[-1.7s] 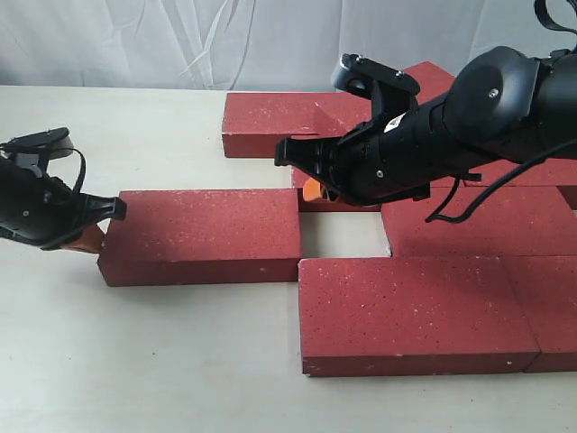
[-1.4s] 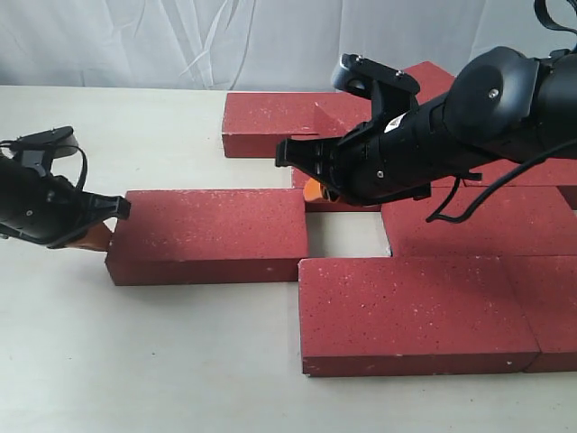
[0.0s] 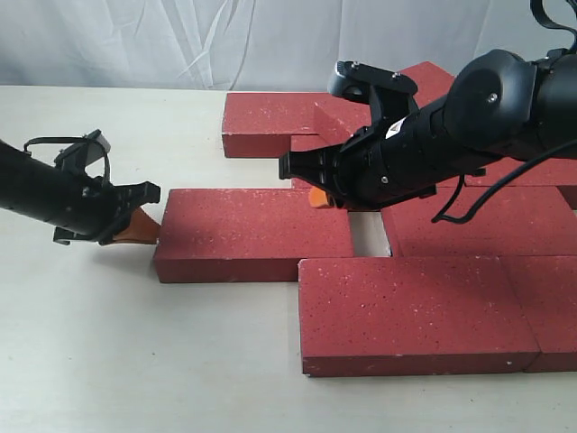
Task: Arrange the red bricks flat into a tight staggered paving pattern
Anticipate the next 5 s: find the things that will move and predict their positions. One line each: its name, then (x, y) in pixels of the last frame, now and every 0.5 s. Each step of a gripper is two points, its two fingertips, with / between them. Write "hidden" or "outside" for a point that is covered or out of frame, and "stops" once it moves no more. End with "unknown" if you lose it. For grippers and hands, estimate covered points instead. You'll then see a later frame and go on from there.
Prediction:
red brick: (255, 234) (267, 233) (280, 233) (288, 233) (294, 233) (300, 233) stops
robot's left gripper: (162, 237)/(162, 237) (166, 232)/(166, 232) (179, 231)/(179, 231) (198, 233)/(199, 233) (192, 236)/(193, 235) (184, 237)/(184, 237) (206, 241)/(206, 241) (186, 239)/(186, 239) (203, 248)/(203, 247) (178, 223)/(178, 223) (166, 202)/(166, 202)

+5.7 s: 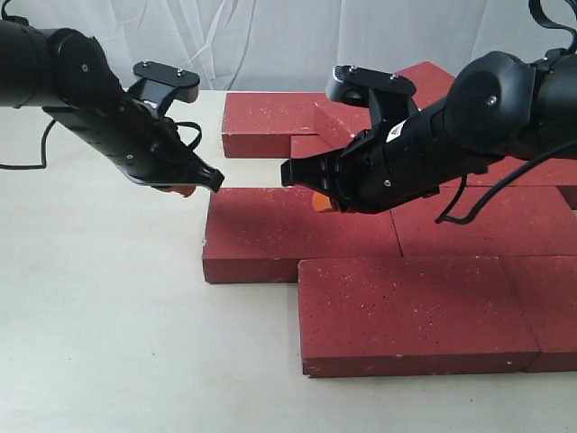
red brick with white chip: (395, 114) (395, 114) (395, 114) (395, 114) (395, 114) (395, 114) (395, 114) (396, 114) (393, 114) (388, 114) (380, 116)
robot's left gripper: (191, 190)/(192, 190) (227, 207)/(228, 207) (228, 224)/(228, 224) (229, 213)/(230, 213) (227, 214)/(227, 214) (227, 216)/(227, 217) (255, 154)/(256, 154) (289, 124)/(289, 124) (300, 128)/(301, 128) (314, 131)/(314, 131) (305, 126)/(305, 126)
robot's right gripper: (317, 204)/(317, 204) (319, 212)/(319, 212) (319, 212)/(319, 212) (319, 212)/(319, 212) (319, 212)/(319, 212) (403, 156)/(403, 156) (478, 99)/(478, 99) (503, 68)/(503, 68) (494, 72)/(494, 72) (471, 91)/(471, 91) (462, 112)/(462, 112)

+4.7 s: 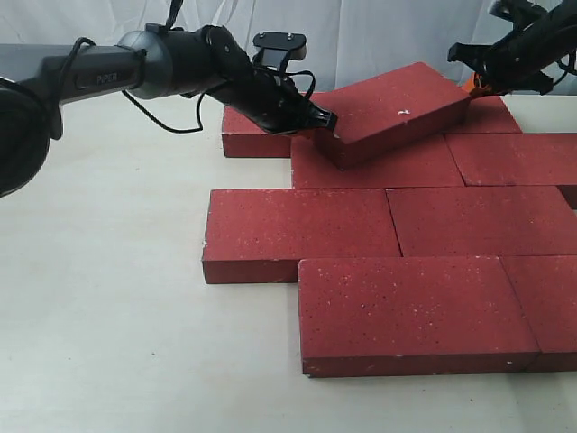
red brick with white chip: (386, 114) (370, 114) (334, 114) (260, 126) (177, 134) (135, 140) (127, 149) (132, 162) (136, 174) (132, 174) (127, 174)
robot's left gripper: (313, 128)/(313, 128) (296, 129)/(296, 130) (244, 130)/(244, 130) (166, 146)/(167, 147) (93, 139)/(94, 139) (50, 138)/(50, 138) (47, 147)/(48, 147) (40, 171)/(40, 171) (30, 172)/(30, 172) (31, 170)/(31, 170) (30, 167)/(30, 167)
robot's right gripper: (463, 96)/(463, 96) (462, 97)/(462, 97) (427, 92)/(427, 92) (352, 100)/(352, 100) (265, 124)/(265, 124) (219, 145)/(219, 145) (215, 158)/(215, 158) (234, 168)/(234, 168) (235, 165)/(235, 165) (214, 173)/(214, 173) (228, 167)/(228, 167)

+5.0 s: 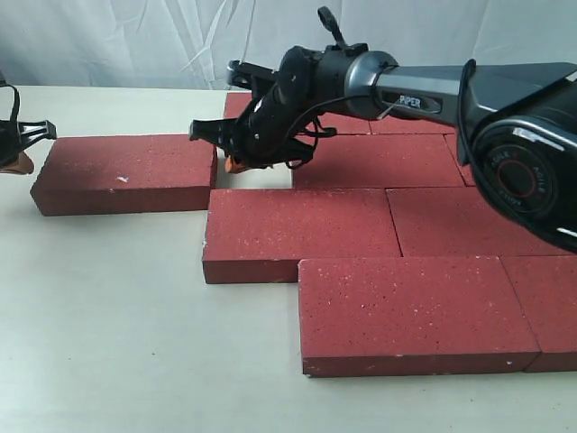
red brick with white chip: (127, 174) (131, 172) (133, 170) (133, 170) (132, 170) (133, 170) (140, 171) (159, 172) (178, 173) (193, 174) (207, 174)
robot's left gripper: (30, 167)/(30, 167) (50, 181)/(50, 181) (49, 171)/(50, 170) (47, 170)/(47, 170) (47, 170)/(47, 170) (43, 168)/(44, 168) (57, 166)/(57, 166) (82, 167)/(82, 166) (73, 172)/(73, 172) (118, 190)/(119, 190) (132, 189)/(132, 189)
robot's right gripper: (228, 167)/(228, 167) (261, 145)/(261, 145) (254, 148)/(254, 148) (220, 168)/(220, 168) (217, 178)/(217, 178) (261, 144)/(261, 144) (261, 144)/(261, 144) (262, 141)/(262, 141) (270, 146)/(270, 146) stops

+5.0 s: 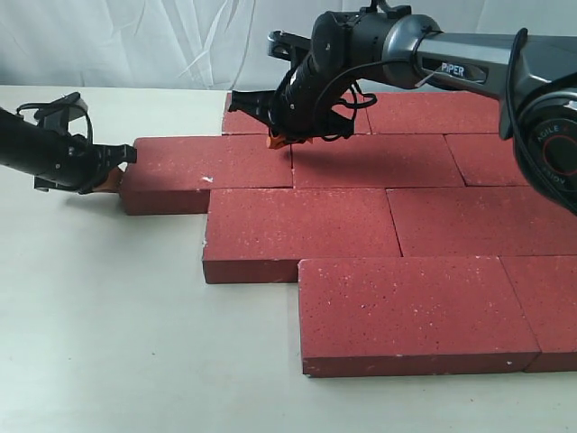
robot's left gripper: (132, 189)/(132, 189) (113, 188)/(114, 188) (80, 174)/(81, 174) (141, 174)/(142, 174) (95, 186)/(95, 186) (72, 186)/(73, 186) stops
robot's right gripper: (271, 145)/(271, 145) (274, 137)/(274, 137) (307, 159)/(307, 159) (297, 145)/(297, 145) (406, 163)/(406, 163) (497, 190)/(497, 190) outside outside outside outside outside

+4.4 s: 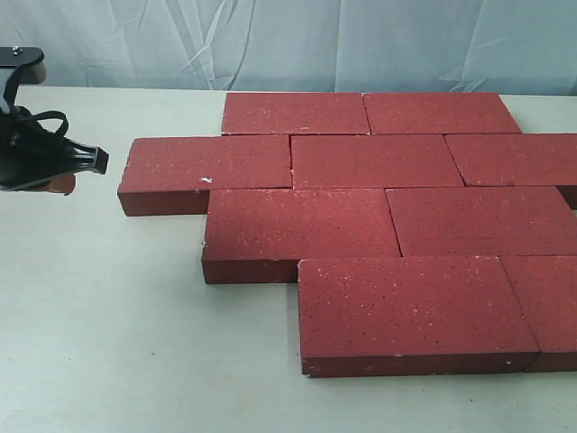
robot's left gripper: (70, 186)/(71, 186) (70, 186)/(71, 186) (70, 186)/(71, 186) (71, 182)/(72, 182) (72, 180)/(72, 180) (72, 180)/(72, 180) (72, 180)/(72, 180) (59, 159)/(59, 159) outside outside outside

